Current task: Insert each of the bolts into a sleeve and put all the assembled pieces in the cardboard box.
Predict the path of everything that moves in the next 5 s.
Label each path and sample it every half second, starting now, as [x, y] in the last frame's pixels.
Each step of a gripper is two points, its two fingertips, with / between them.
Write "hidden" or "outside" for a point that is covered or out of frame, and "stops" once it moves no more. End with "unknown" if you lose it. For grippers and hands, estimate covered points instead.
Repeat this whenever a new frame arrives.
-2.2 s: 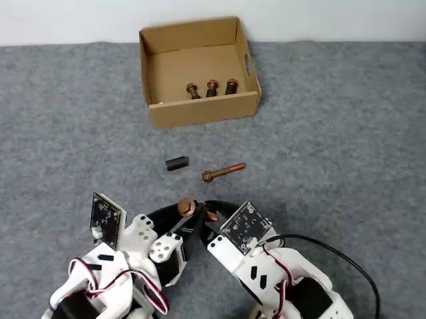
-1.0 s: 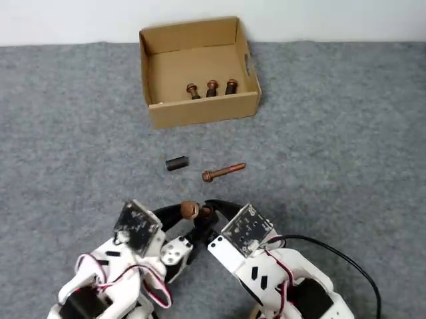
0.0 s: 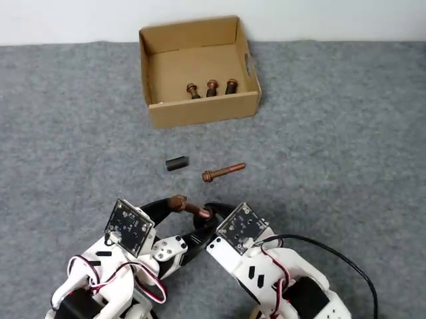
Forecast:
copper bolt: [190, 209] [187, 217] [183, 225] [187, 224] [191, 224] [193, 224] [186, 221] [190, 223] hidden [203, 226] [238, 204]
black sleeve: [205, 219] [203, 222] [202, 226] [201, 224] [200, 222] [200, 222] [200, 229] hidden hidden [203, 227] [237, 205]
left gripper: [181, 201]/[218, 223] [185, 197]/[218, 221] [188, 193]/[218, 218] [196, 190]/[220, 208] [204, 186]/[223, 197] [208, 182]/[226, 192] [198, 169]/[217, 178] [207, 173]/[224, 181] [196, 166]/[214, 177] [139, 159]/[158, 161] [130, 187]/[136, 189]
right gripper: [196, 219]/[206, 205] [193, 225]/[202, 211] [190, 231]/[198, 217] [190, 230]/[198, 216] [190, 230]/[198, 215] [190, 230]/[198, 215] [189, 231]/[199, 215] [189, 231]/[199, 215] [186, 231]/[197, 216] [190, 223]/[202, 210] [226, 197]/[242, 192]

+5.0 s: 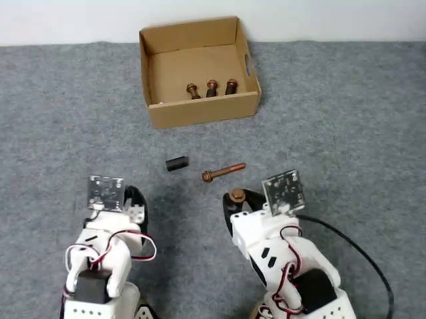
copper bolt: [238, 204] [238, 155] [218, 90] [211, 71] [204, 90] [195, 92] [195, 92] hidden [195, 92] stops
black sleeve: [237, 205] hidden hidden hidden hidden [196, 96] hidden hidden [196, 96] stops
copper bolt with black sleeve: [195, 96] [195, 96] [195, 96] [195, 96] [192, 96] [185, 96] [185, 96] hidden [185, 96] stops
left gripper: [130, 187]/[136, 189] [133, 196]/[139, 197] [122, 197]/[128, 198] [121, 200]/[127, 201] [120, 200]/[126, 201] [116, 199]/[122, 201] [103, 199]/[110, 201] [97, 197]/[103, 199] stops
right gripper: [226, 197]/[242, 192] [224, 146]/[242, 146] [204, 80]/[221, 81] [199, 62]/[216, 64] [198, 87]/[213, 86] [198, 81]/[218, 80] [202, 95]/[222, 90] [194, 121]/[210, 108] [173, 170]/[174, 151] [176, 171]/[174, 157] [177, 176]/[175, 163]

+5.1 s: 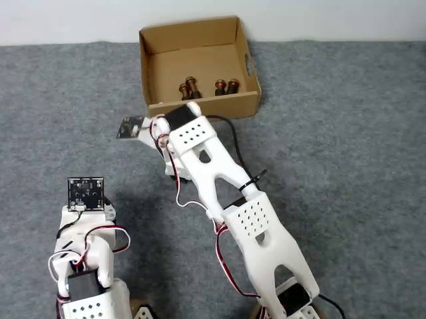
copper bolt: hidden [223, 172] [223, 172] [223, 172] [223, 172] [223, 172] [223, 172] [224, 170] [217, 154] [207, 161] [197, 174]
left gripper: [98, 196]/[104, 197] [115, 199]/[121, 201] [102, 191]/[108, 192] [126, 182]/[133, 190] [160, 175]/[169, 189] [190, 168]/[198, 185] [216, 162]/[223, 179] [220, 166]/[226, 174] [214, 155]/[222, 155] [201, 160]/[212, 156] [187, 170]/[201, 163]
right gripper: [177, 177]/[175, 164] [218, 136]/[226, 127] [293, 159]/[306, 156] [320, 183]/[335, 184] [333, 205]/[349, 209] [338, 213]/[355, 219] stops

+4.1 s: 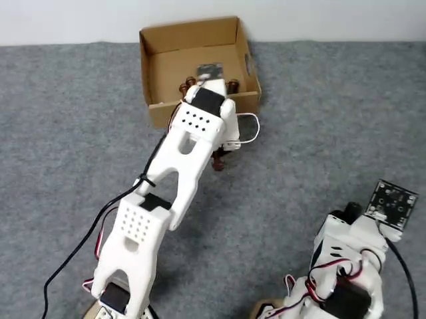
copper bolt: [216, 150] [205, 163] [195, 176] [187, 187] [187, 187] [187, 187] [187, 187] hidden hidden hidden hidden
black sleeve: [351, 213] [351, 213] [351, 213] [351, 213] [351, 214] [350, 215] [350, 215] [336, 209] [312, 202] [277, 197] [240, 194]
left gripper: [212, 152]/[221, 151] [198, 162]/[210, 158] [184, 172]/[199, 165] [173, 178]/[187, 171] [173, 169]/[175, 178] [179, 169]/[174, 187] [194, 182]/[189, 200] [204, 170]/[201, 181] [187, 148]/[191, 156] [172, 142]/[180, 148] [159, 142]/[170, 144]
right gripper: [339, 212]/[357, 219] [339, 212]/[357, 219] [339, 212]/[357, 219] [339, 212]/[357, 219] [338, 213]/[356, 220] [337, 213]/[355, 220] [337, 213]/[355, 220] [324, 210]/[342, 214] [301, 204]/[319, 207] [268, 202]/[284, 201] [233, 199]/[246, 195]

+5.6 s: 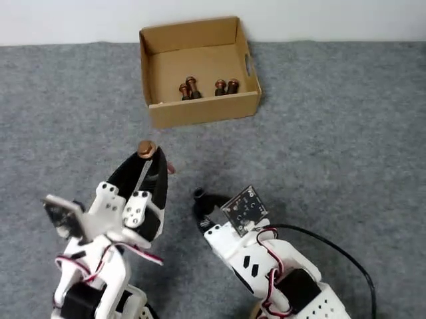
copper bolt: [158, 158] [166, 170] [173, 177] [175, 180] [177, 182] [192, 193] [204, 196] [252, 177] [270, 133] [252, 81] [230, 47]
black sleeve: [201, 197] [195, 193] [195, 194] [195, 195] [194, 196] [199, 198] [206, 196] [252, 177] [270, 133] [253, 79] [231, 44]
left gripper: [144, 150]/[159, 148] [153, 161]/[168, 159] [161, 169]/[175, 167] [163, 172]/[177, 170] [165, 175]/[178, 173] [179, 186]/[200, 192] [161, 186]/[187, 193] [131, 191]/[146, 194] [125, 200]/[131, 203] [129, 206]/[135, 209] [132, 211]/[138, 214]
right gripper: [196, 204]/[207, 196] [190, 200]/[202, 189] [189, 200]/[202, 190] [189, 201]/[201, 191] [188, 202]/[201, 191] [191, 202]/[203, 191] [196, 200]/[210, 187] [241, 175]/[258, 171] [259, 130]/[278, 132] [242, 78]/[260, 80] [220, 45]/[239, 46]

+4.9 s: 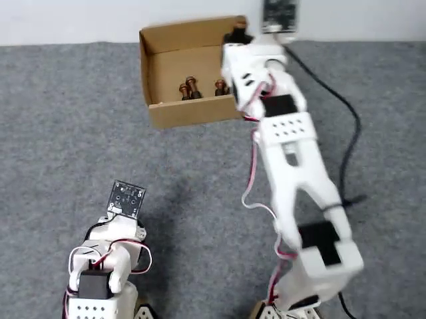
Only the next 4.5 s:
copper bolt: [238, 39] [209, 73] [212, 92] hidden [206, 97] stops
black sleeve: [238, 36] [208, 67] hidden hidden [206, 98] stops
right gripper: [228, 37]/[246, 39] [200, 74]/[216, 73] [203, 91]/[220, 89] [209, 92]/[229, 90] [228, 117]/[246, 113] [272, 125]/[294, 124] [311, 141]/[332, 143] [317, 186]/[326, 188] [292, 212]/[300, 212] [289, 233]/[296, 233]

